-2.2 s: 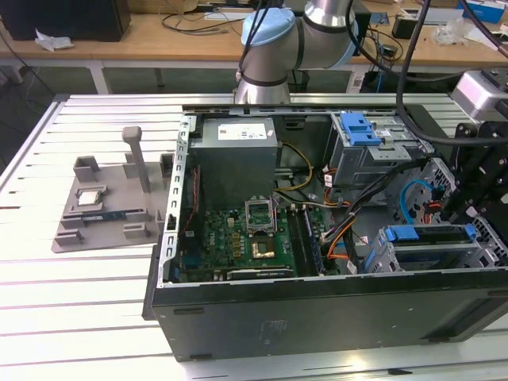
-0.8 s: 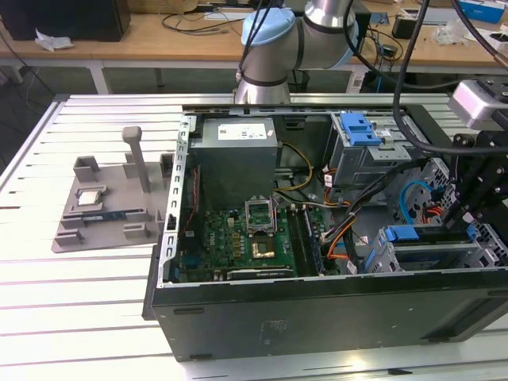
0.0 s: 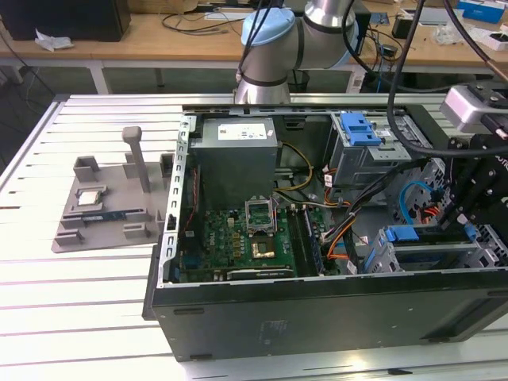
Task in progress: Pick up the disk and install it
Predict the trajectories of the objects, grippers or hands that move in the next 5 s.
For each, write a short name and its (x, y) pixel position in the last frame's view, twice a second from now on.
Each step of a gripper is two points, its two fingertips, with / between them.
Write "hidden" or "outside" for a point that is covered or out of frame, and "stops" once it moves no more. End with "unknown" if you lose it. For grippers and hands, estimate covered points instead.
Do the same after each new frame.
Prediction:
gripper: (449, 222)/(451, 226) (447, 220)/(452, 229) (456, 213)/(458, 216) (466, 202)/(466, 202) (473, 193)/(474, 193) (474, 192)/(474, 192) (474, 192)/(474, 192) (474, 191)/(475, 193) (463, 185)/(473, 197) (450, 184)/(459, 196) (443, 186)/(452, 198)

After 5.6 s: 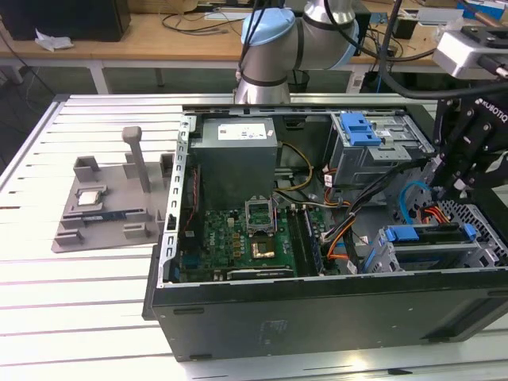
blue SATA data cable: (416, 198) (416, 198) (416, 198) (416, 198) (416, 198) (415, 200) (414, 205) (415, 208) stops
gripper: (440, 184)/(449, 196) (441, 183)/(450, 195) (436, 189)/(445, 201) (438, 192)/(443, 198) (439, 193)/(442, 197) (440, 198)/(443, 201) (440, 210)/(442, 213) (438, 217)/(441, 220) (439, 218)/(442, 222) (439, 220)/(442, 224) (438, 222)/(441, 226)

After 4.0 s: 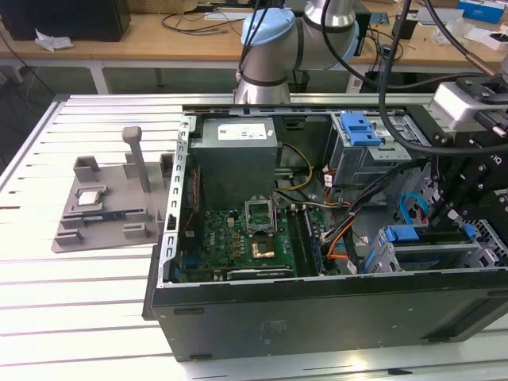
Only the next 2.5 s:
gripper: (439, 218)/(442, 222) (439, 220)/(442, 224) (438, 222)/(441, 226) (436, 220)/(442, 228) (443, 211)/(449, 219) (454, 201)/(454, 202)

